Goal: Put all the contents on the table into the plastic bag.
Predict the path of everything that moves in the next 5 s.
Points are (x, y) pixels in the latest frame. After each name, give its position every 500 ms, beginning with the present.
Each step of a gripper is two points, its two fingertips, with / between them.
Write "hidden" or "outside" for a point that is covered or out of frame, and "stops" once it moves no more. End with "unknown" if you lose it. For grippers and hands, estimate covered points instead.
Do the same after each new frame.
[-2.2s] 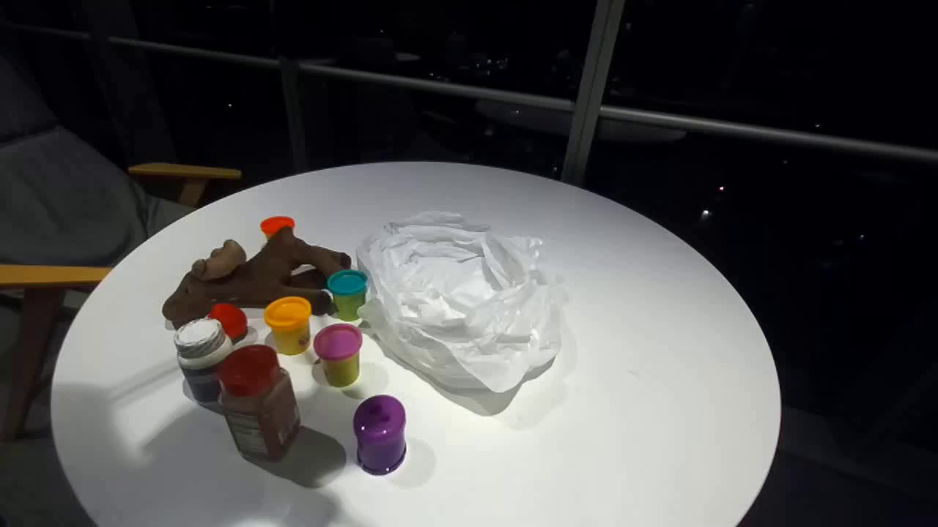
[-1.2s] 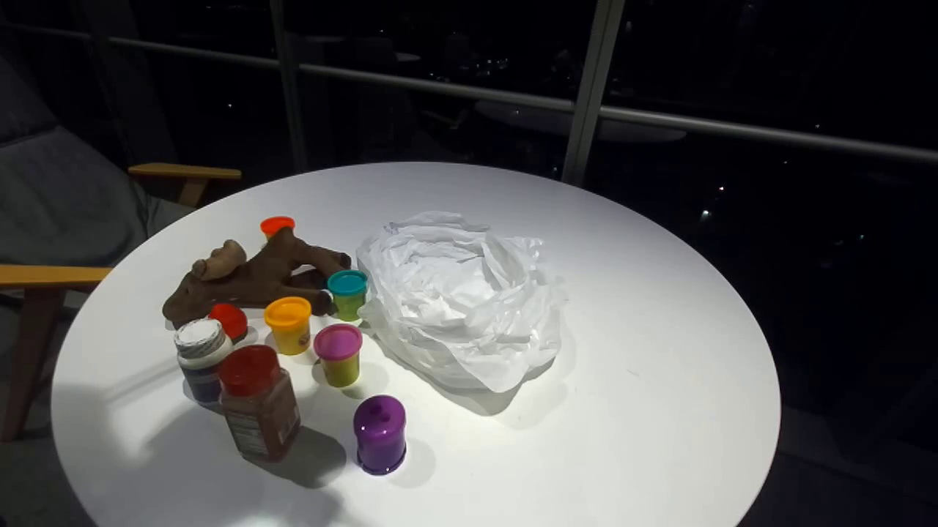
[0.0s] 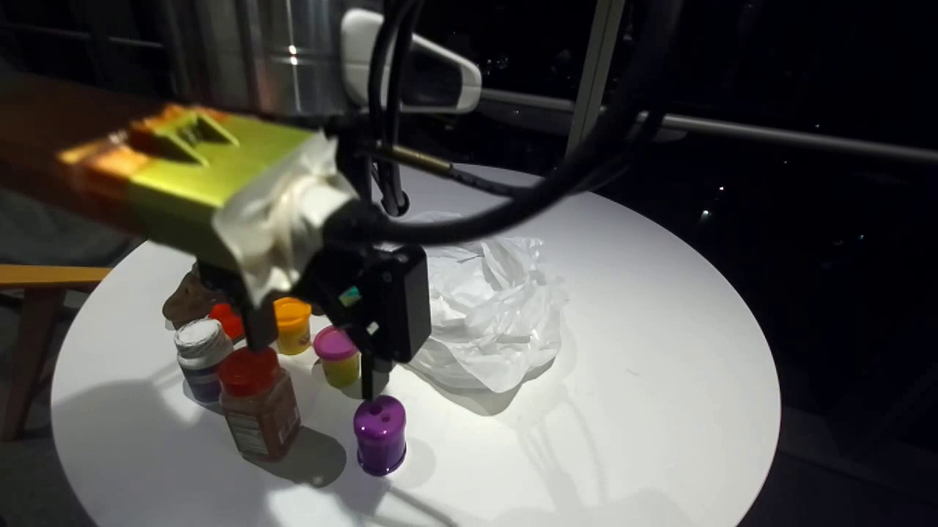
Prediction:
purple plastic container: (380, 435) hidden hidden hidden hidden (397, 311) (413, 218) (444, 232) (464, 253) (479, 268) (490, 280)
gripper: (375, 387)/(270, 347) (401, 460)/(309, 419) (418, 459)/(336, 416) (414, 435)/(363, 407) (428, 445)/(388, 421) (430, 314)/(387, 295) (439, 197)/(401, 189) (464, 233)/(433, 225) (492, 254)/(465, 247) (508, 278)/(473, 267) (494, 265)/(434, 249)

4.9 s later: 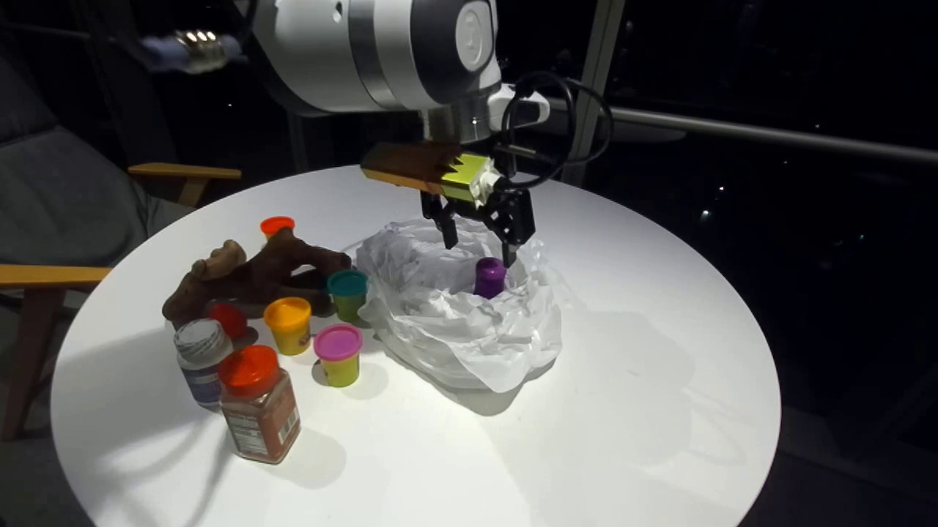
play dough tub with pink lid: (339, 356) (339, 356) (339, 356) (339, 356) (339, 356) (342, 358) (350, 350) (374, 234) (412, 212) (457, 268) (487, 303)
gripper: (509, 263)/(454, 248) (420, 284)/(343, 264) (348, 347)/(266, 319) (344, 352)/(270, 323) (371, 348)/(305, 321) (383, 366)/(319, 341) (369, 365)/(332, 350) (396, 241)/(356, 231) (436, 201)/(397, 193) (474, 280)/(441, 268) (506, 307)/(475, 292)

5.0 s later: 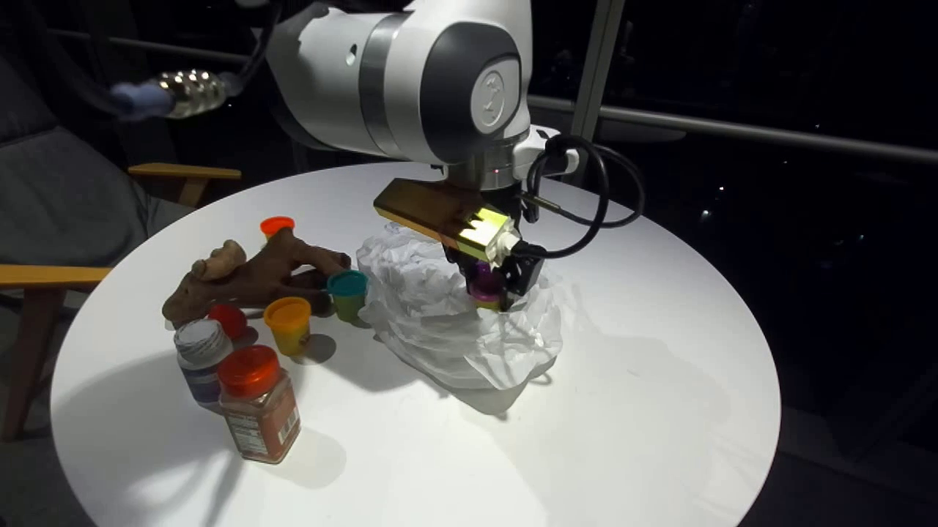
spice jar with red lid: (259, 405) (259, 405) (259, 405) (259, 405) (259, 405) (259, 405) (261, 405) (277, 360) (321, 214) (380, 195) (394, 207)
gripper: (506, 307)/(475, 292) (521, 308)/(482, 288) (516, 280)/(452, 252) (366, 320)/(277, 291) (315, 371)/(211, 352) (307, 391)/(197, 380) (290, 390)/(222, 384) (298, 350)/(242, 346) (328, 157)/(281, 157) (389, 161)/(355, 163) (401, 219)/(372, 217)

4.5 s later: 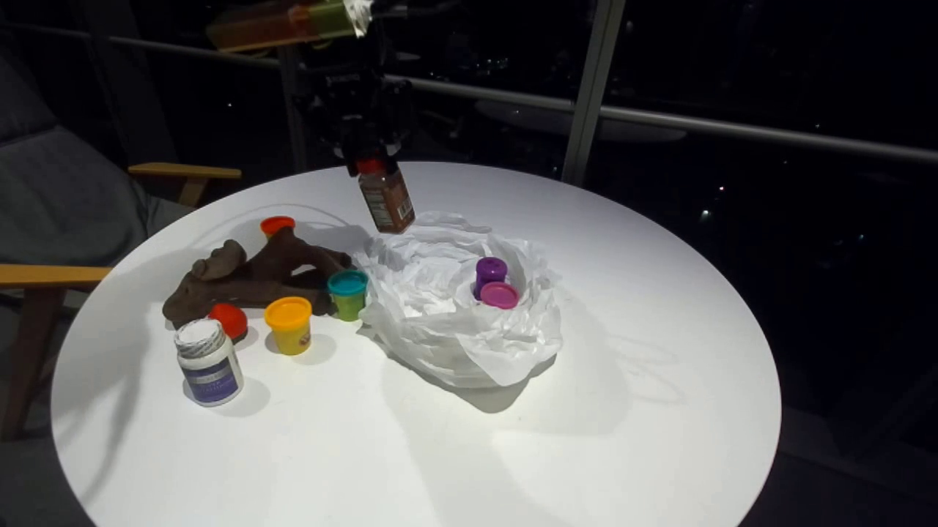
spice jar with red lid: (384, 193) (395, 208) (406, 222) (417, 236) (431, 241) (443, 244) stops
gripper: (391, 167)/(358, 169) (401, 221)/(373, 218) (407, 234)/(379, 230) (426, 222)/(399, 218) (443, 233)/(417, 229) (462, 220)/(415, 213) (418, 209)/(358, 199) (339, 280)/(280, 258) (342, 301)/(296, 268) (359, 305)/(316, 273) (357, 298)/(334, 279)

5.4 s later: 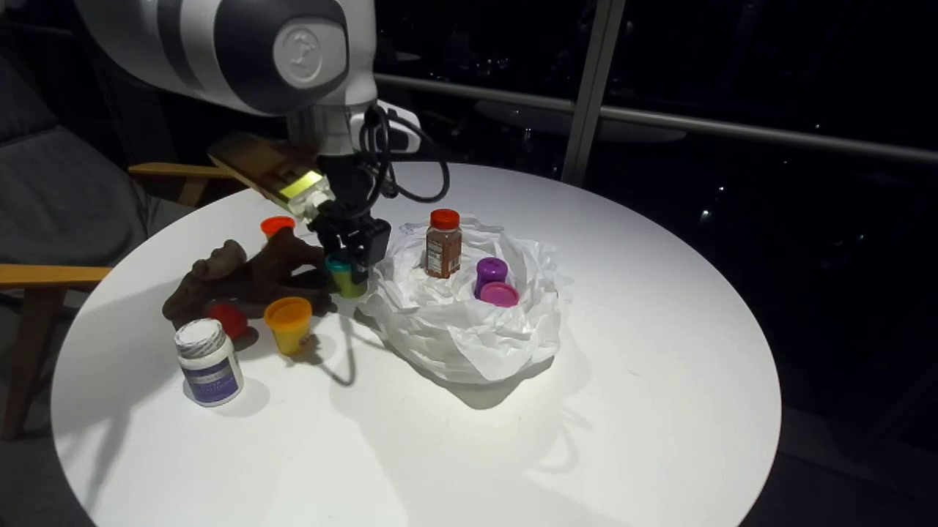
play dough tub with teal lid: (349, 274) (367, 212) (414, 246) (442, 270) (448, 277) stops
yellow play dough tub with orange lid: (289, 325) (289, 325) (289, 325) (289, 325) (289, 325) (289, 325) (289, 325) (289, 325) (291, 327) (296, 320) (326, 303)
gripper: (360, 281)/(335, 264) (382, 214)/(353, 200) (433, 253)/(403, 238) (455, 274)/(428, 260) (475, 275)/(434, 254) (456, 246)/(400, 221) (336, 289)/(273, 263) (312, 313)/(249, 297) (333, 317)/(279, 308) (325, 321)/(295, 314) (351, 258)/(322, 252)

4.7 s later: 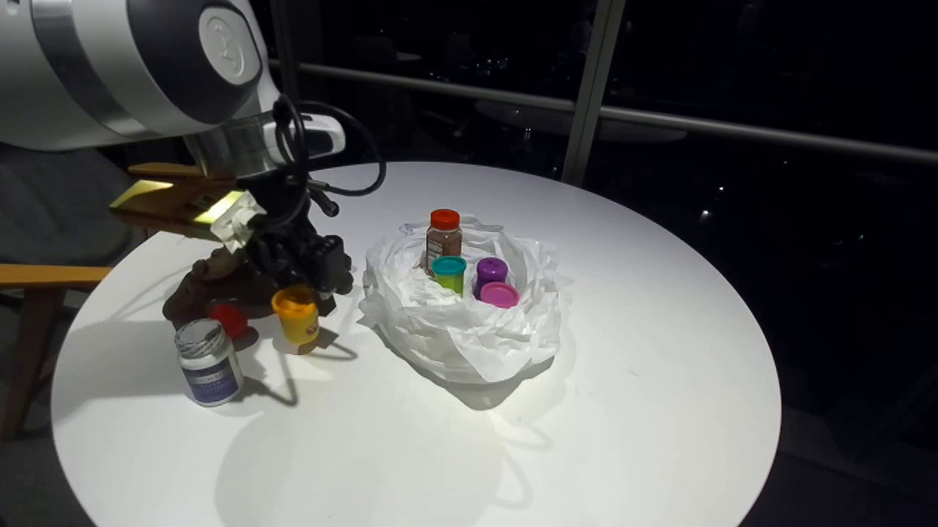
play dough tub with pink lid: (497, 306) (497, 306) (497, 306) (497, 306) (491, 303) (477, 310) hidden hidden hidden hidden hidden
yellow play dough tub with orange lid: (298, 315) (352, 293) (406, 271) (450, 288) (448, 299) (429, 301) stops
gripper: (328, 309)/(298, 302) (386, 220)/(356, 215) (438, 260)/(408, 252) (475, 289)/(446, 281) (474, 298)/(445, 291) (451, 305)/(424, 300) (501, 249)/(444, 241) (439, 200)/(374, 192) (291, 274)/(224, 255) (270, 341)/(200, 319) (250, 349)/(177, 323)

